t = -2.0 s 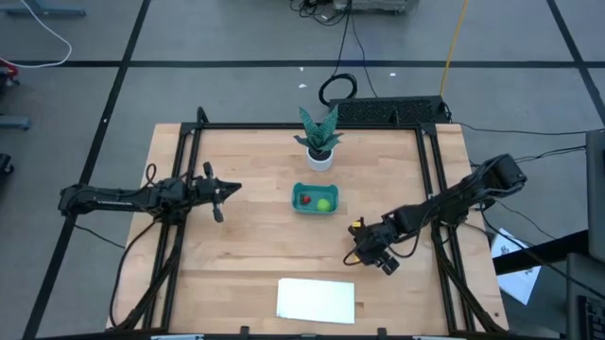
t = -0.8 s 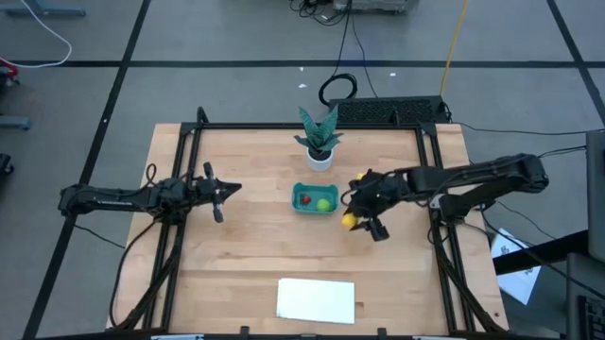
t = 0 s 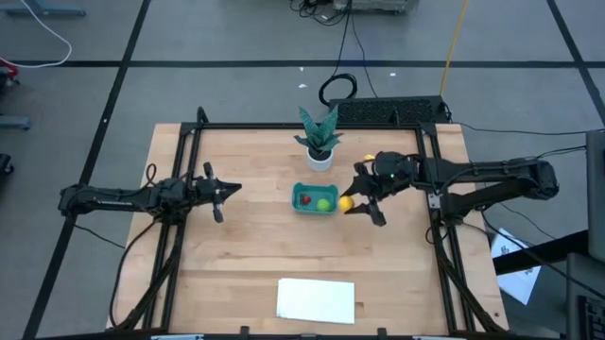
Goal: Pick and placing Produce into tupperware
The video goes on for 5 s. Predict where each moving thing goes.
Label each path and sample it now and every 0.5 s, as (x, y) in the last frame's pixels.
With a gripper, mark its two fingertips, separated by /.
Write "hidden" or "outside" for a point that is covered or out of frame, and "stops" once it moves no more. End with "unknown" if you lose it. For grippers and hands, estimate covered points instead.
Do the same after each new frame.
yellow lemon: (346, 203) (337, 194) (327, 182) (322, 186) (319, 189) (324, 190) (329, 186) (321, 188) (320, 194) stops
robot's right gripper: (345, 209)/(341, 197) (336, 199)/(333, 187) (326, 187)/(324, 177) (321, 190)/(318, 181) (318, 192)/(315, 184) (326, 197)/(322, 187) (331, 191)/(326, 180) (324, 193)/(316, 183) (324, 196)/(316, 188) stops

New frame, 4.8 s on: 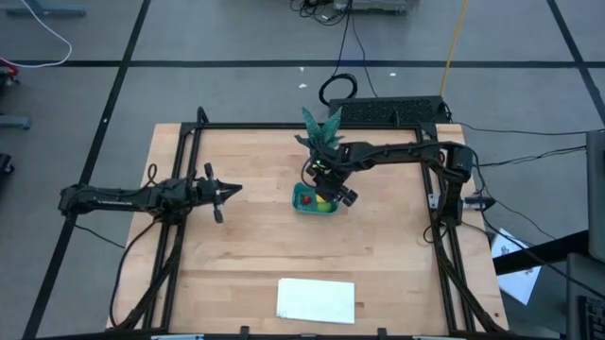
robot's right gripper: (325, 199)/(316, 191) (320, 200)/(311, 192) (318, 203)/(310, 196) (319, 202)/(310, 195) (320, 203)/(311, 196) (323, 203)/(313, 193) (323, 198)/(313, 188) (317, 193)/(308, 182) (314, 193)/(313, 192) (316, 189)/(316, 189) (324, 184)/(324, 184)

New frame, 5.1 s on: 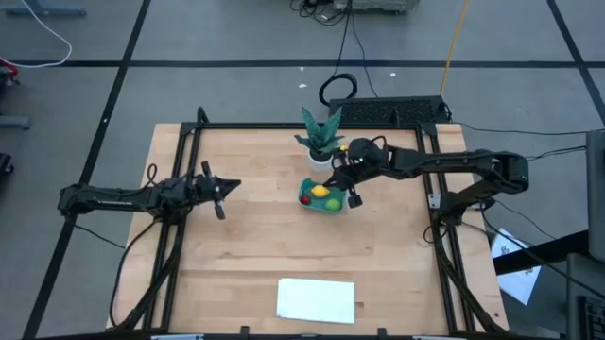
robot's left gripper: (241, 181)/(241, 183) (242, 185)/(242, 187) (240, 179)/(240, 179) (242, 179)/(242, 179) (256, 178)/(256, 178) (281, 183)/(281, 183) (293, 186)/(293, 186) (295, 185)/(295, 185) (294, 185)/(294, 185) (302, 192)/(302, 192) (303, 195)/(303, 195)
robot's right gripper: (323, 183)/(323, 183) (324, 182)/(324, 182) (333, 173)/(333, 173) (346, 167)/(346, 167) (348, 171)/(348, 171) (353, 176)/(353, 176) (356, 184)/(356, 184) (352, 190)/(352, 190) (348, 193)/(348, 193) (343, 193)/(343, 193) (343, 191)/(343, 191)

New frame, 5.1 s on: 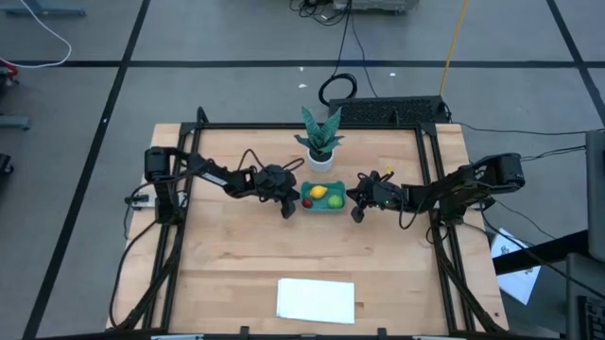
robot's left gripper: (303, 196)/(303, 196) (303, 196)/(303, 196) (303, 195)/(303, 195) (304, 198)/(304, 198) (304, 197)/(304, 197) (303, 196)/(303, 197) (302, 196)/(303, 198) (299, 195)/(300, 199) (278, 188)/(279, 192) (262, 188)/(262, 189) (248, 188)/(248, 188)
robot's right gripper: (343, 191)/(343, 191) (343, 192)/(343, 192) (343, 193)/(343, 193) (343, 193)/(343, 193) (343, 193)/(343, 193) (344, 193)/(344, 193) (344, 194)/(344, 194) (347, 196)/(348, 194) (354, 189)/(354, 189) (365, 187)/(365, 187) (375, 185)/(375, 185)

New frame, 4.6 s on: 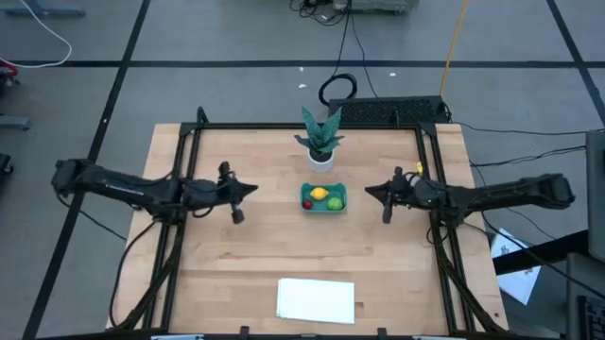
robot's left gripper: (259, 187)/(259, 187) (246, 190)/(246, 190) (236, 184)/(236, 184) (232, 183)/(232, 183) (233, 186)/(233, 186) (235, 198)/(235, 198) (236, 194)/(236, 194) stops
robot's right gripper: (366, 187)/(366, 187) (377, 187)/(377, 187) (383, 188)/(383, 188) stops

